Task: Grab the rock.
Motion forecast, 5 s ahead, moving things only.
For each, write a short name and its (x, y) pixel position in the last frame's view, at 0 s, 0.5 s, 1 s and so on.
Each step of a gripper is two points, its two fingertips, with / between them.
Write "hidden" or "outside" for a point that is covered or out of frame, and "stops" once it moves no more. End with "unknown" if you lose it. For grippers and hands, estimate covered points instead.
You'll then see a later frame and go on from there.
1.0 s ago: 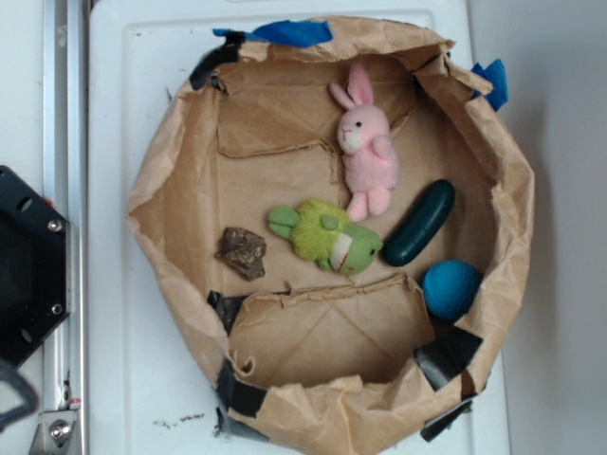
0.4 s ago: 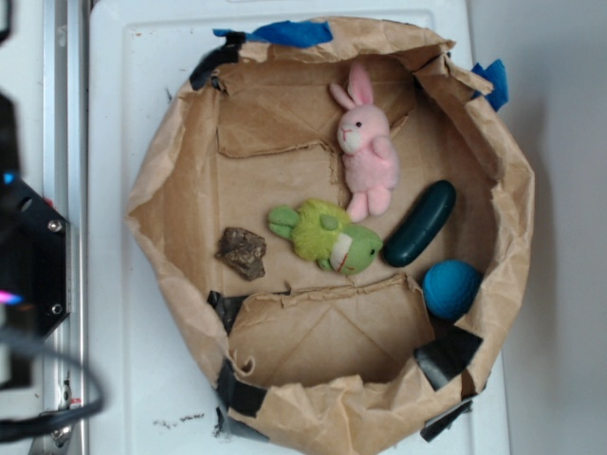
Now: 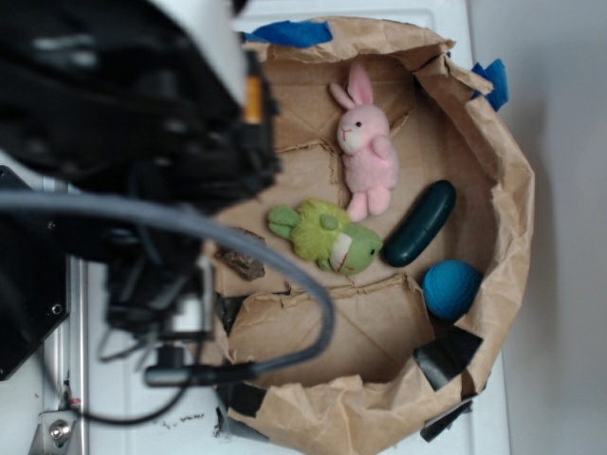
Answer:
brown rock: (242, 252) (242, 252) (242, 252) (237, 252) (239, 250) (237, 250) (229, 248) (225, 246) (220, 238) hidden hidden
robot's right gripper: (203, 183)/(191, 328) (311, 186)/(294, 282) (274, 183)/(261, 264) (273, 181)/(259, 259) (272, 189)/(254, 267) (283, 185)/(264, 263) (280, 217)/(259, 288) (269, 237)/(258, 277) (278, 214)/(262, 276) (254, 244)/(226, 321) (248, 241)/(223, 314)

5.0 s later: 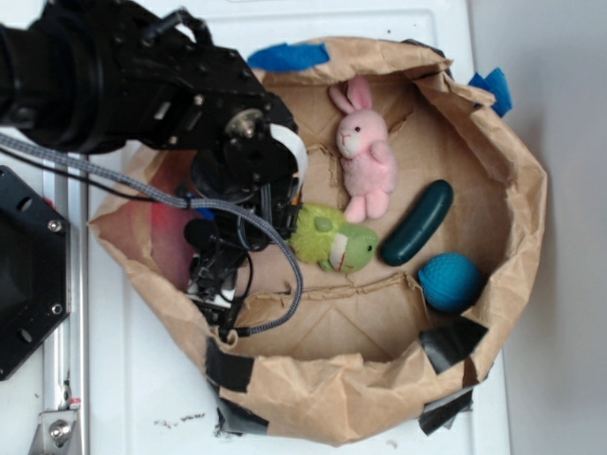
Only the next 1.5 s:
robot's right gripper: (248, 241)/(223, 314) (260, 233)/(239, 303) (253, 240)/(240, 290) (249, 236)/(236, 287)

